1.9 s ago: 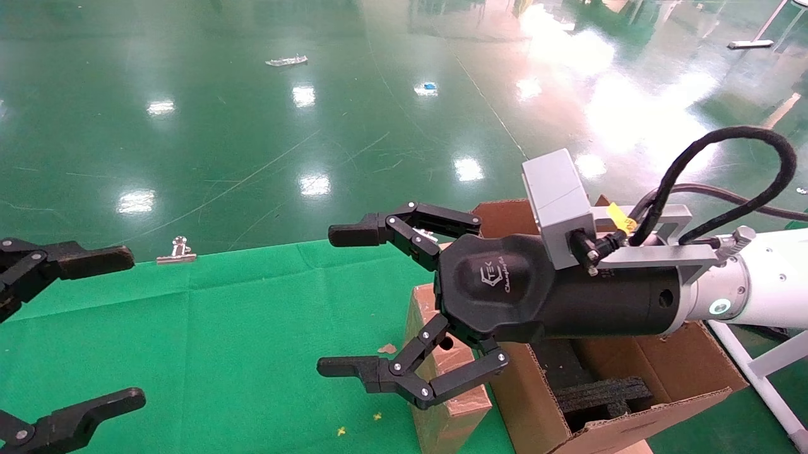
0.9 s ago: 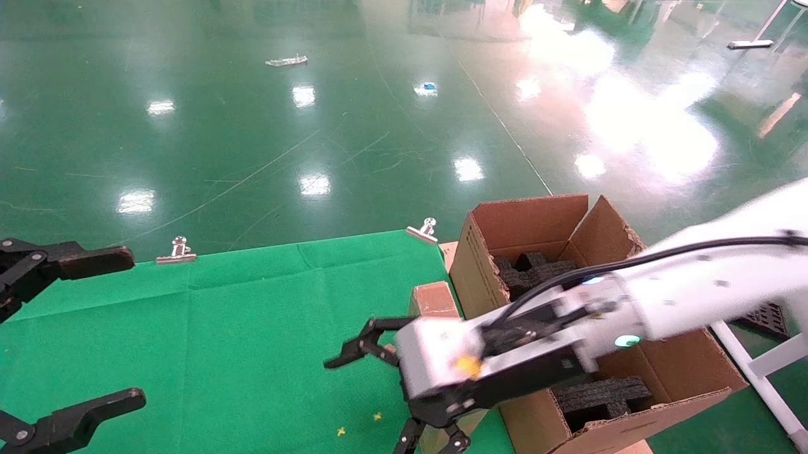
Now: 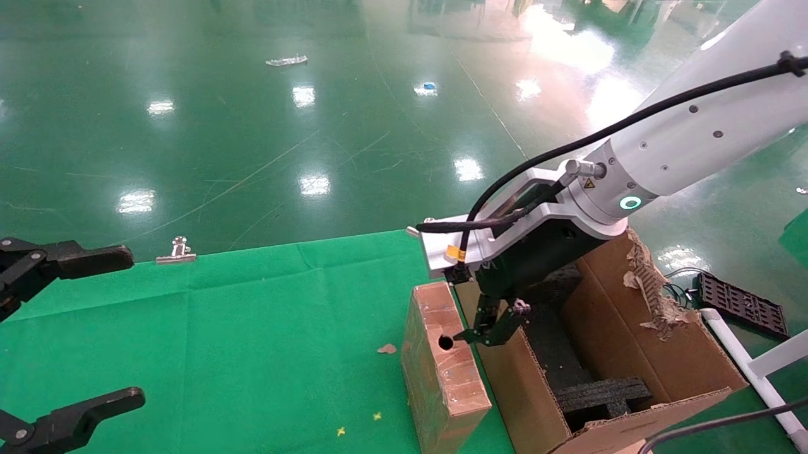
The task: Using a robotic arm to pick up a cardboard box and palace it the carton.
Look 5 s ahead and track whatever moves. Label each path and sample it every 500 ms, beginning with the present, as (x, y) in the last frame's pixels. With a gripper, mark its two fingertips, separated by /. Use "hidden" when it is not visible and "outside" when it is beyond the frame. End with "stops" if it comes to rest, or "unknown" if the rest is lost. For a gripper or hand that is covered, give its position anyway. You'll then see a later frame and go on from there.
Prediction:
small taped cardboard box: (443, 370) (443, 370) (443, 370) (443, 370) (444, 368) (449, 369) (453, 370) (513, 309) (573, 248) (619, 216) (636, 296)
robot's left gripper: outside/(29, 319) outside/(29, 319) outside/(29, 319) outside/(29, 319) outside/(29, 319) outside/(31, 320) (49, 441)/(44, 328) (67, 403)/(63, 350) (70, 381)/(69, 368) (70, 379)/(70, 369) (69, 396)/(65, 355)
robot's right gripper: (450, 344)/(433, 284) (467, 354)/(449, 296) (463, 371)/(470, 317) (440, 372)/(465, 333) (436, 388)/(460, 348) (448, 392)/(469, 350) (452, 388)/(468, 357) (440, 278)/(448, 266) (562, 142)/(570, 137) (623, 228)/(632, 225) (648, 290)/(656, 288)

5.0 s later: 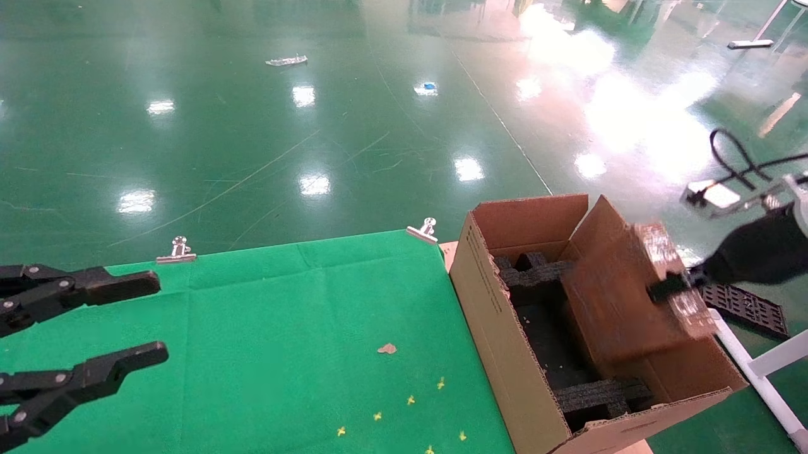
small taped cardboard box: (636, 296) (646, 309) (628, 313) (610, 317) (605, 320) (583, 334) (577, 338) stops
robot's left gripper: (69, 396)/(65, 355) (54, 433)/(49, 332) outside/(33, 321) outside/(29, 319) stops
robot's right gripper: (648, 290)/(656, 288) (658, 314)/(667, 312) (630, 316)/(638, 314) (613, 325)/(620, 323) (610, 327)/(619, 325) (604, 321)/(622, 315) (593, 234)/(624, 222) (596, 159)/(635, 145) (513, 176)/(543, 157) (431, 211)/(454, 180) (373, 258)/(390, 207)

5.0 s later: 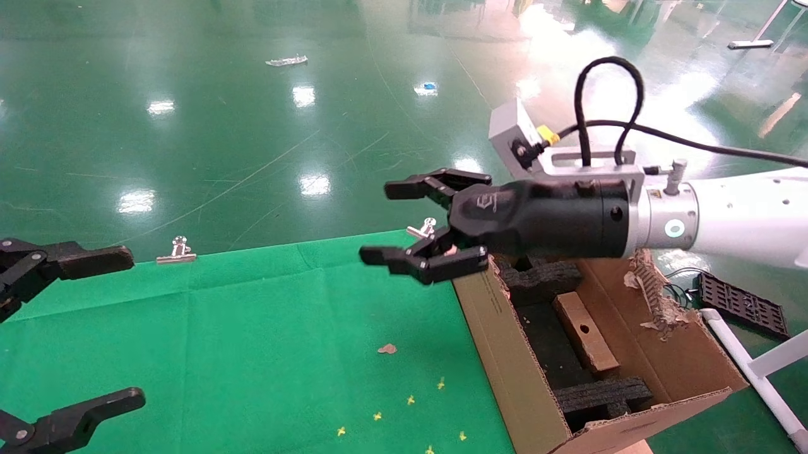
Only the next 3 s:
robot's right gripper: (373, 258)/(390, 207) (340, 342)/(347, 252) (335, 383)/(338, 273) (336, 372)/(340, 268) stops

